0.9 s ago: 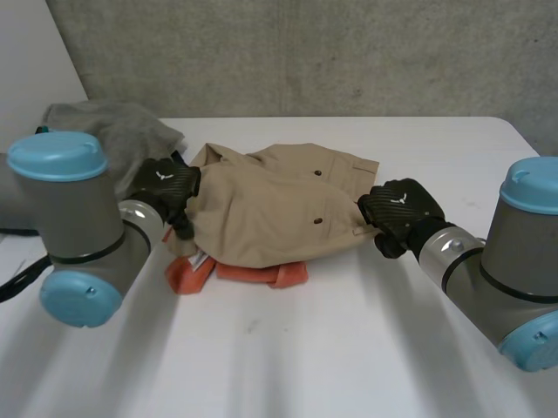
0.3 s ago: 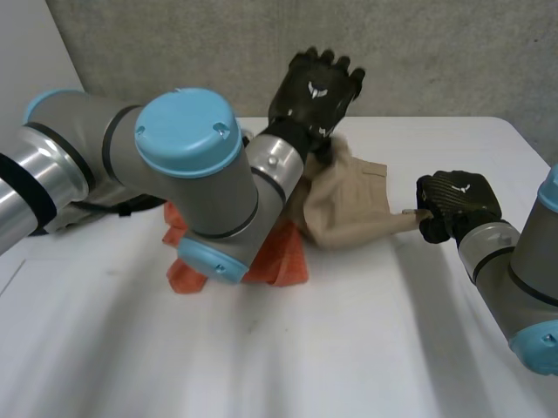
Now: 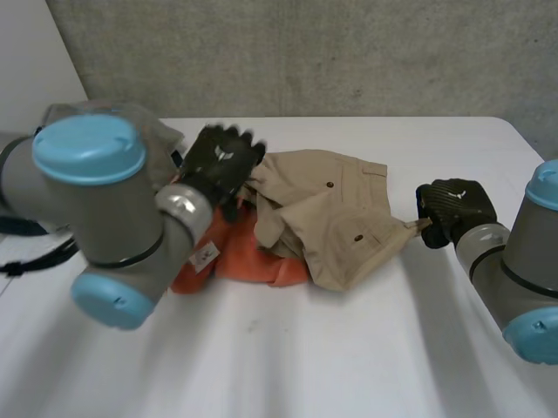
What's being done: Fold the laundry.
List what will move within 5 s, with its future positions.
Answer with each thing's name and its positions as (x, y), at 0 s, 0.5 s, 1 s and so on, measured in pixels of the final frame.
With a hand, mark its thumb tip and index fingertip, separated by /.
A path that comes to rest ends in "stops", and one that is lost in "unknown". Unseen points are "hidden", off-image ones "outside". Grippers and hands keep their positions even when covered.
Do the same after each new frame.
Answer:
tan shorts: (323, 211) (307, 225) (281, 231) (281, 231) (281, 231) (279, 229) (256, 177) (234, 125) (252, 184) (281, 224) (284, 228)
orange towel: (233, 233) (225, 222) (87, 131) (109, 165) (96, 148) (68, 153) stops
left black-gloved robot hand: (230, 219)/(261, 149) (214, 244)/(233, 216) outside (123, 182)/(140, 120) (73, 115)/(70, 52) (86, 131)/(91, 59) (52, 104)/(59, 55) (18, 77)/(28, 51) (114, 99)/(123, 76) (198, 121)/(207, 63) (195, 192)/(220, 117)
right black-gloved robot hand: (425, 233)/(422, 216) (418, 243)/(413, 226) (396, 249)/(388, 232) (389, 252)/(381, 233) (391, 256)/(382, 238) (384, 226)/(376, 211) (415, 170)/(410, 149) (446, 113)/(443, 88) (434, 134)/(431, 112) (425, 147)/(429, 99) (415, 221)/(394, 154)

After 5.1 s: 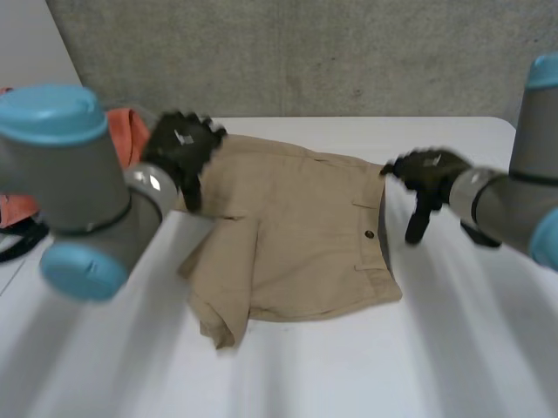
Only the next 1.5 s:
tan shorts: (283, 230) (281, 231) (269, 231) (272, 223)
left black-gloved robot hand: (194, 210)/(222, 132) (250, 313)/(263, 241) (165, 269)/(188, 206) (173, 320)/(205, 264)
right black-gloved robot hand: (412, 240)/(384, 172) (369, 335)/(338, 274) (372, 300)/(352, 267) (380, 262)/(373, 245)

